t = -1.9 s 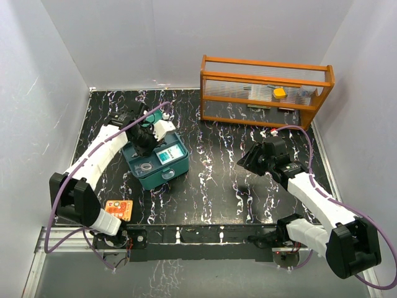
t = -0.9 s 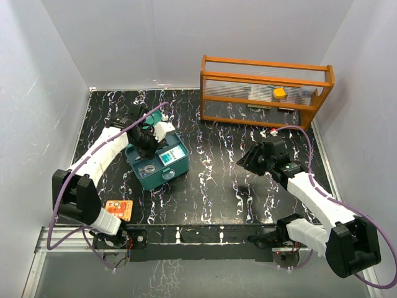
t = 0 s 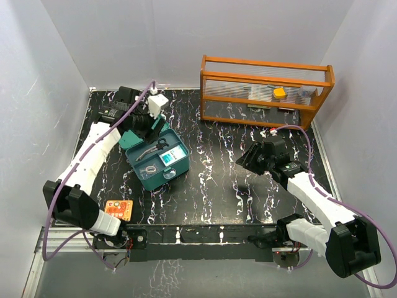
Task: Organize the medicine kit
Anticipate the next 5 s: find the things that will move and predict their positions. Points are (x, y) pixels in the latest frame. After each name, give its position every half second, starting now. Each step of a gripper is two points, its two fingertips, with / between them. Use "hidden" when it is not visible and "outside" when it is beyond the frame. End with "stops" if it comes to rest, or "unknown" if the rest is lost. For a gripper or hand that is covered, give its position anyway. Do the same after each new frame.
teal medicine box with hinged lid: (155, 153) (155, 153) (155, 153) (154, 154) (157, 156) (161, 156) (161, 156) (161, 156) (162, 156) (165, 153) (168, 151)
blue-grey divided tray: (157, 155) (157, 155) (157, 155) (160, 156) (170, 154) (178, 152) (178, 152) (179, 152) (181, 152) (184, 152) (185, 152)
black-handled scissors: (154, 148) (154, 148) (154, 148) (156, 151) (165, 152) (171, 153) (171, 153) (172, 153) (174, 152) (177, 153) (178, 153)
robot's left gripper: (146, 129)/(157, 139) (134, 126)/(154, 129) (141, 140)/(158, 140) (145, 143)/(159, 142) (150, 151)/(162, 149) (150, 149)/(166, 148) (112, 140)/(130, 131) (121, 153)/(131, 140) (126, 149)/(134, 136) (124, 141)/(132, 130) (131, 136)/(137, 127)
robot's right gripper: (237, 161)/(243, 165) (229, 164)/(236, 167) (194, 183)/(204, 183) (182, 168)/(191, 167) (192, 153)/(202, 153) (204, 144)/(214, 145) (210, 146)/(220, 149) (207, 150)/(216, 153) (205, 150)/(214, 153) (199, 148)/(208, 151) (200, 151)/(209, 155)

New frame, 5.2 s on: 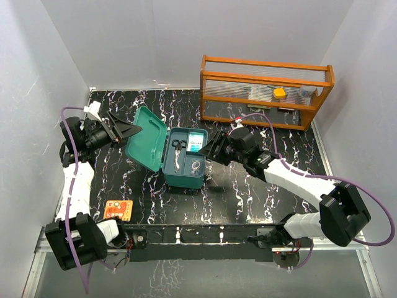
teal medicine box with hinged lid: (169, 150) (177, 151) (181, 152) (185, 156) stops
robot's left gripper: (136, 136)/(141, 128) (149, 136)/(153, 131) (160, 140)/(163, 134) (163, 140)/(166, 132) (157, 141)/(166, 133) (160, 154)/(168, 145) (162, 160)/(170, 150) stops
robot's right gripper: (199, 152)/(208, 156) (197, 154)/(205, 160) (208, 150)/(216, 156) (207, 142)/(216, 146) (201, 149)/(210, 151) (203, 148)/(209, 149) (209, 144)/(226, 151) (207, 143)/(217, 154) (201, 146)/(209, 158) (201, 149)/(208, 157) (202, 149)/(209, 155)

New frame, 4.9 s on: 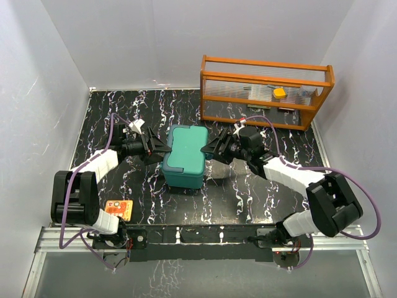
robot's left gripper: (164, 159)/(171, 150) (164, 159)/(171, 150) (164, 159)/(171, 150) (165, 159)/(172, 150) (163, 151)/(171, 142) (163, 151)/(171, 143) (164, 151)/(172, 143) (165, 151)/(172, 143) (155, 142)/(168, 135) (116, 136)/(139, 133) (94, 153)/(120, 151)
robot's right gripper: (202, 149)/(209, 155) (202, 150)/(209, 154) (204, 149)/(209, 152) (203, 149)/(206, 150) (213, 142)/(221, 144) (216, 153)/(221, 154) (207, 154)/(212, 154) (205, 155)/(209, 155) (220, 150)/(226, 151) (254, 143)/(272, 148) (296, 140)/(320, 151)

